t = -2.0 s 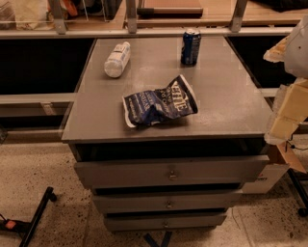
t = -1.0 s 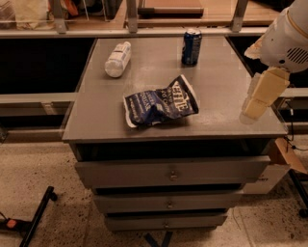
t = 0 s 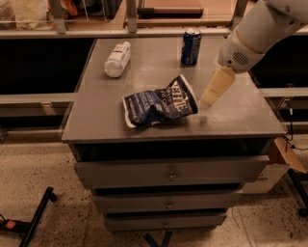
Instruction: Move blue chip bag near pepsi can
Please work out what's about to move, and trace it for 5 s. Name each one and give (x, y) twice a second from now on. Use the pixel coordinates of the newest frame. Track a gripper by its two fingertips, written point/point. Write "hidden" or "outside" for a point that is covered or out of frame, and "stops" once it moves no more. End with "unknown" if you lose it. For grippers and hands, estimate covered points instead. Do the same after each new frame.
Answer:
blue chip bag: (161, 104) (161, 104) (161, 104) (161, 104) (161, 104) (161, 104) (161, 104) (157, 103) (154, 105) (154, 109) (156, 109)
robot gripper: (204, 106)/(214, 61) (199, 106)/(210, 65) (190, 109)/(203, 69) (185, 115)/(199, 76) (183, 120)/(198, 82) (182, 122)/(197, 86) (180, 121)/(195, 89) (181, 113)/(187, 101) (183, 107)/(184, 104) stops

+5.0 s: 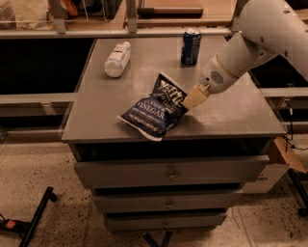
blue chip bag: (156, 109) (164, 97) (173, 86) (181, 82) (189, 77) (194, 74) (193, 72) stops
robot gripper: (184, 106)/(185, 103) (191, 95)/(192, 92) (199, 84)/(200, 82) (206, 82)/(207, 80) (213, 80)/(213, 78) (218, 79)/(218, 76) (216, 78)/(216, 75) (215, 78)/(215, 75) (214, 78)/(214, 75) (214, 78)/(214, 75) (209, 79)/(214, 72)

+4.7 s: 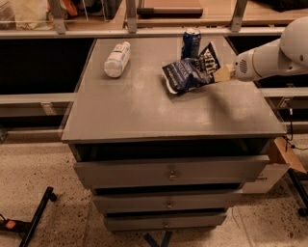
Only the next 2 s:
robot gripper: (214, 78)/(214, 75) (207, 80)/(214, 71) (200, 80)/(218, 67) (198, 76)/(224, 61) (204, 67)/(231, 52)

